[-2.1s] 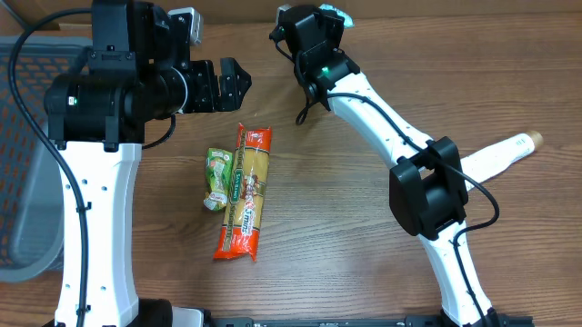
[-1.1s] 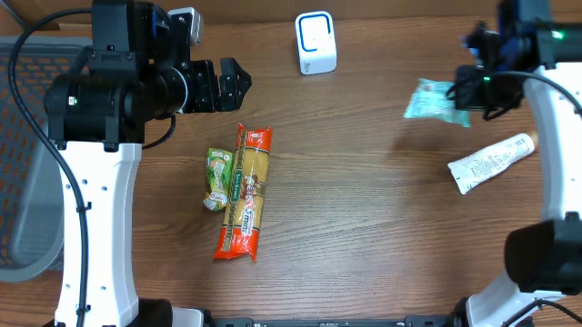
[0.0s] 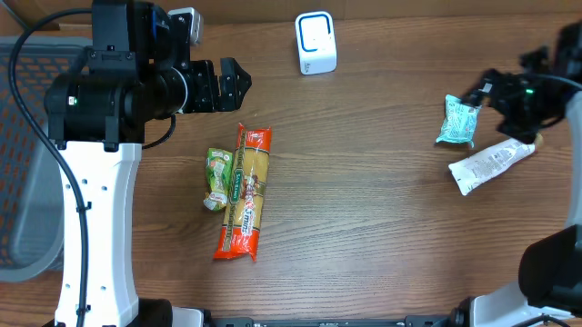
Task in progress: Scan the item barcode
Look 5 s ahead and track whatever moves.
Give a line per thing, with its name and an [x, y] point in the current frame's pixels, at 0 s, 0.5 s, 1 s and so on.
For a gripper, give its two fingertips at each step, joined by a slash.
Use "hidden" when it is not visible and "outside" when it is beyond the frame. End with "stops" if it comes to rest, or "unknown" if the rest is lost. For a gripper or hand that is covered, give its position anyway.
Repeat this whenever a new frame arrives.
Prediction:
orange spaghetti pack: [245, 193] [245, 193] [245, 193] [245, 193] [243, 194] [294, 193] [370, 191] [390, 196] [366, 202] stops
robot's right gripper: [456, 102]/[492, 127] [310, 157]/[346, 161] [249, 195]/[282, 194] [246, 187]/[271, 188] [254, 187]/[261, 188] [275, 191]/[276, 191] [369, 184]/[370, 184] [380, 189]/[388, 188] [283, 225]/[319, 206] [364, 160]/[406, 165] [366, 190]/[391, 194]

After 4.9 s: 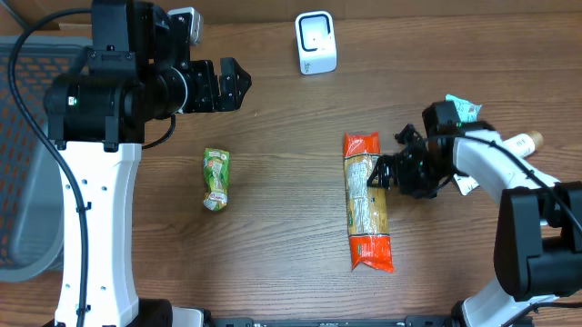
orange spaghetti pack: [366, 202] [363, 202] [376, 184] [360, 193] [359, 193] [359, 193] [356, 197] [329, 166] [315, 129] [313, 87] [332, 37]
robot's right gripper: [369, 186]/[399, 192] [370, 199]/[371, 199] [381, 180]/[383, 180] [320, 211]/[355, 196] [345, 176]/[387, 172] [351, 211]/[368, 208] [351, 212]/[355, 211] [315, 173]/[318, 172] [309, 156]/[310, 155] [302, 113]/[304, 112] [342, 56]/[348, 55]

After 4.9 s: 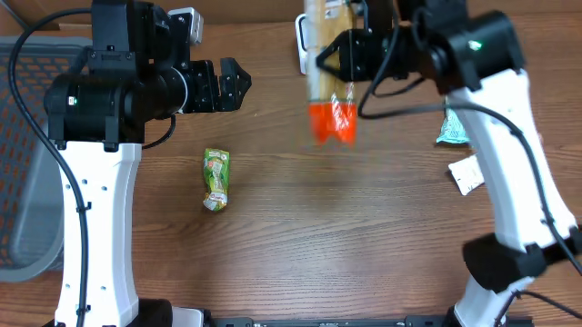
teal packet: [459, 121] [459, 121] [459, 121] [459, 121] [459, 121] [459, 121] [459, 120] [457, 114] [442, 84] hidden hidden
orange spaghetti pack: [330, 41] [340, 21] [360, 32] [377, 32] [394, 32] [450, 47] [495, 101] [491, 136] [484, 130] stops
robot's right gripper: [327, 61]/[333, 60] [364, 55]/[369, 52] [358, 39]/[362, 36] [358, 55]/[361, 52] [360, 66]/[364, 63] [486, 43]/[492, 46] [485, 113]/[488, 118] [481, 123]/[506, 159] [461, 83]/[498, 114] [322, 109]/[364, 115] [238, 164]/[276, 154]

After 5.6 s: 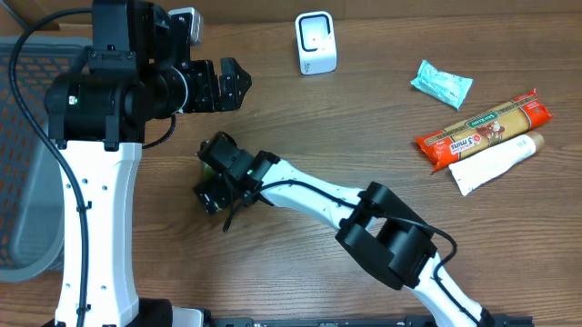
small green pouch: [216, 179] [221, 179] [271, 177] [280, 178] [280, 178] [289, 169] [303, 152] [316, 143] [316, 167] [315, 174] [317, 169]
robot's right gripper: [203, 198]/[237, 177] [224, 198]/[242, 188] [275, 187]/[289, 183] [312, 172]/[329, 168] [288, 198]/[309, 178] [302, 193]/[308, 188] [314, 178]/[320, 176] [337, 143]/[341, 142] [326, 185]/[338, 188] [331, 184]/[352, 180] [322, 189]/[341, 178]

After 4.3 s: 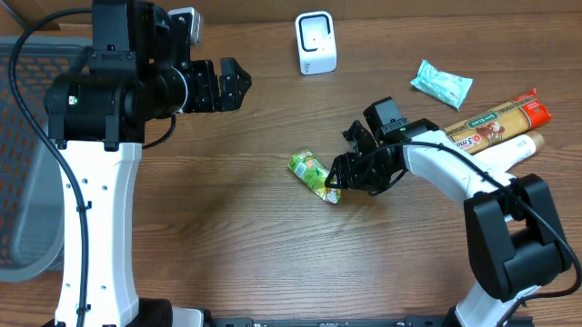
small green pouch: [315, 176] [316, 171] [317, 168] [313, 171] [353, 121] [374, 107] [364, 64] [352, 16] [341, 8] [334, 14] [335, 18]
robot's right gripper: [328, 186]/[348, 187] [322, 189]/[342, 179] [323, 188]/[339, 179] [325, 188]/[325, 188] [359, 136]/[360, 136] [384, 135]/[385, 135] [376, 99]/[377, 99] [368, 30]/[369, 30] [350, 10]/[351, 9] [348, 30]/[348, 30] [349, 34]/[349, 33]

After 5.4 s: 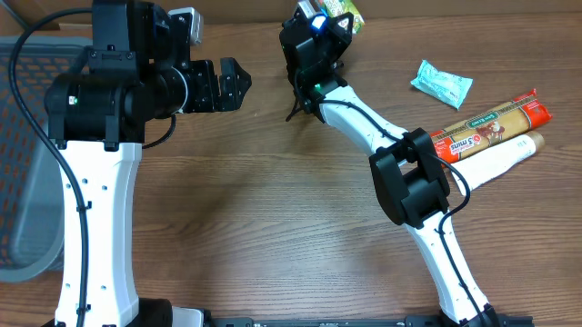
small green pouch: [341, 9] [324, 8] [306, 7] [414, 28] hidden [489, 134] stops
robot's right gripper: [352, 20]/[352, 20] [354, 21]/[354, 21] [333, 47]/[333, 47] [431, 56]/[432, 56] [503, 125]/[503, 125] [475, 125]/[493, 145] [523, 133]/[569, 165] [522, 181]/[570, 208] [526, 176]/[579, 192] [461, 171]/[502, 173] [433, 182]/[471, 185]

